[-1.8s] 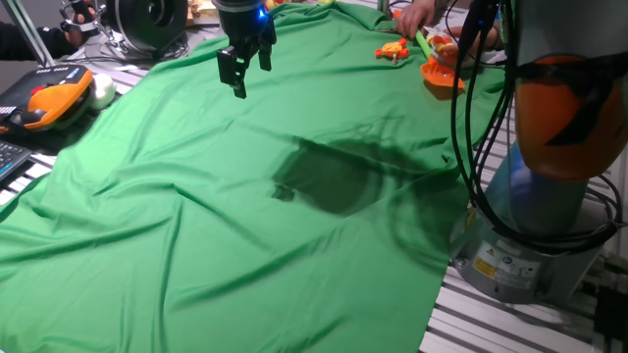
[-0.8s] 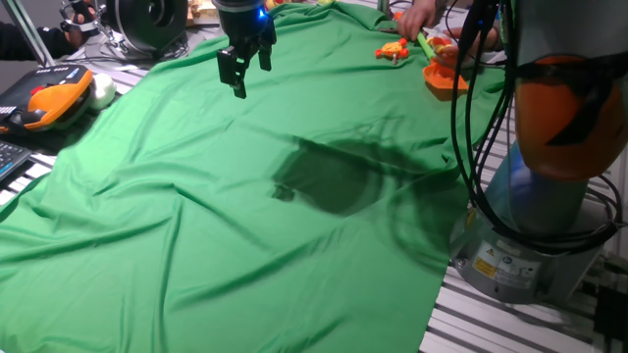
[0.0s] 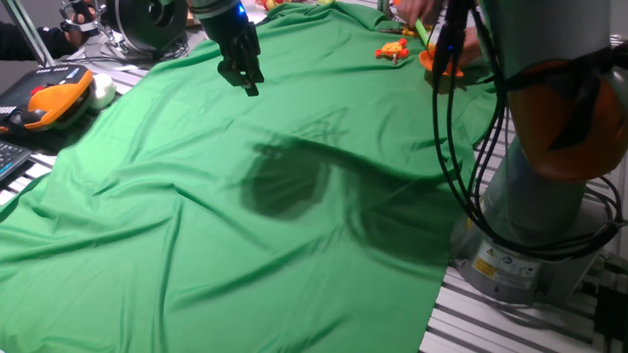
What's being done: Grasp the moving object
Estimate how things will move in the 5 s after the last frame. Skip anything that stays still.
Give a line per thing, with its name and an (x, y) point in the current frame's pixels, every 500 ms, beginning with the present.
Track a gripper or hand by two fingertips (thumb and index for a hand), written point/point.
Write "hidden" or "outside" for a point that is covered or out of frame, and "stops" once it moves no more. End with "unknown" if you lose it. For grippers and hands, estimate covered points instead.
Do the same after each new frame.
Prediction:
yellow and red wind-up toy with white tag: (438, 48) (436, 44) (438, 44) (421, 58) (336, 97) (281, 127) (275, 142) (270, 157) (273, 172) (281, 185) (288, 190)
orange toy shovel with green handle: (432, 49) (421, 50) (428, 57) (417, 53) (347, 84) (303, 103) (327, 84) (395, 57) (442, 51) (424, 63) (375, 140)
hand on the left: (81, 19)/(93, 11) (81, 19)/(93, 11) (81, 19)/(93, 11) (81, 19)/(93, 11) (81, 19)/(93, 11) (81, 19)/(93, 11) (81, 19)/(93, 11) (81, 19)/(93, 11) (72, 15)/(84, 6) (52, 7)/(64, 1) outside
middle hand: (412, 25)/(403, 20) (414, 18)/(405, 20) (422, 17)/(414, 22) (418, 14)/(409, 17) (371, 42)/(358, 46) (337, 55)/(324, 60) (353, 34)/(341, 38) (404, 24)/(394, 26) (438, 34)/(429, 35) (433, 36)/(423, 39) (403, 94)/(388, 105)
hand on the right: (447, 39)/(442, 53) (444, 41)/(438, 55) (444, 43)/(439, 57) (441, 43)/(438, 56) (435, 44)/(434, 56) (431, 45)/(431, 57) (430, 45)/(430, 58) (432, 46)/(431, 60) (437, 50)/(438, 65) (439, 53)/(443, 69) (439, 54)/(444, 69)

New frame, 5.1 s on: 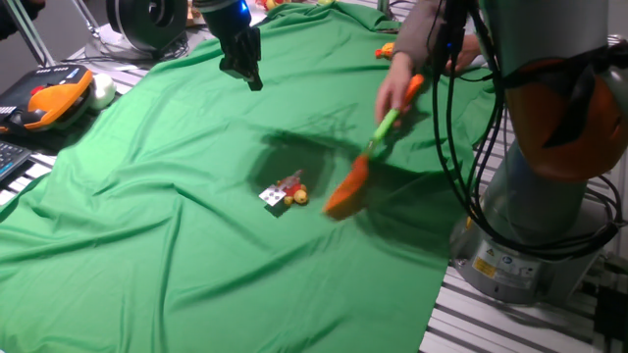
yellow and red wind-up toy with white tag: (289, 191) (254, 165) (258, 161) (261, 159) (253, 156) (242, 149) (252, 149) (262, 151) (268, 154) (266, 154) (262, 147)
orange toy shovel with green handle: (365, 159) (309, 144) (353, 138) (362, 128) (345, 121) (330, 113) (310, 100) (288, 93) (324, 72) (418, 57) (461, 49)
hand on the left: outside outside (43, 3)/(52, 0) (44, 7)/(53, 2) (44, 13)/(55, 5) (44, 15)/(55, 4) (44, 16)/(55, 4) (47, 19)/(58, 8) (52, 22)/(64, 12) (49, 22)/(62, 11) (45, 17)/(57, 6)
middle hand: (396, 109)/(380, 121) (365, 105)/(344, 114) (392, 96)/(373, 105) (396, 87)/(378, 96) (382, 82)/(363, 90) (370, 70)/(352, 77) (356, 56)/(339, 62) (338, 57)/(319, 62) (365, 35)/(348, 38) (418, 24)/(405, 25) (436, 16)/(425, 15)
hand on the right: (440, 54)/(444, 69) (432, 52)/(428, 61) (432, 53)/(431, 63) (432, 53)/(430, 63) (430, 53)/(427, 62) (430, 53)/(426, 62) (430, 54)/(428, 65) (431, 55)/(433, 69) stops
gripper: (257, 87)/(257, 87) (257, 87)/(257, 87) (257, 87)/(257, 87) (259, 106)/(262, 102) (260, 130)/(268, 115) (254, 142)/(265, 124) (245, 142)/(259, 121) (250, 146)/(262, 126) (257, 152)/(269, 133) (260, 156)/(268, 144) (254, 148)/(262, 136)

